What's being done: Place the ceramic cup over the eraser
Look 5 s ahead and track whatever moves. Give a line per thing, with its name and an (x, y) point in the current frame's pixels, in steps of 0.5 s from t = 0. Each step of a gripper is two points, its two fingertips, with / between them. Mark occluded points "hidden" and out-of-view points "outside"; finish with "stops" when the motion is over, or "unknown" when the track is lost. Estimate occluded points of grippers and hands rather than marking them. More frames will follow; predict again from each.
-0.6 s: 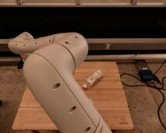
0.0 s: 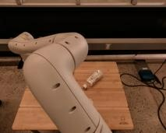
robot's right gripper: (31, 79)/(45, 68) (31, 79)/(45, 68) (31, 79)/(45, 68) (31, 79)/(45, 68) (31, 80)/(45, 68) (40, 84)/(54, 72) (50, 96)/(66, 85) (65, 107)/(82, 96) (77, 109)/(94, 100) (79, 108)/(96, 100) (80, 111)/(96, 104)

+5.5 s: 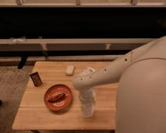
white ceramic cup: (87, 108) (80, 96) (72, 84) (63, 72) (48, 64) (36, 60) (30, 60) hidden hidden hidden hidden
robot's right gripper: (84, 109)/(91, 106) (85, 103)/(86, 102) (78, 87)/(79, 86) (63, 72)/(64, 71) (49, 64)/(50, 63) (35, 60)/(36, 59) (34, 63)/(34, 62) (37, 67)/(37, 66) (36, 68)/(36, 67) (35, 71)/(36, 70) (32, 82)/(39, 74)

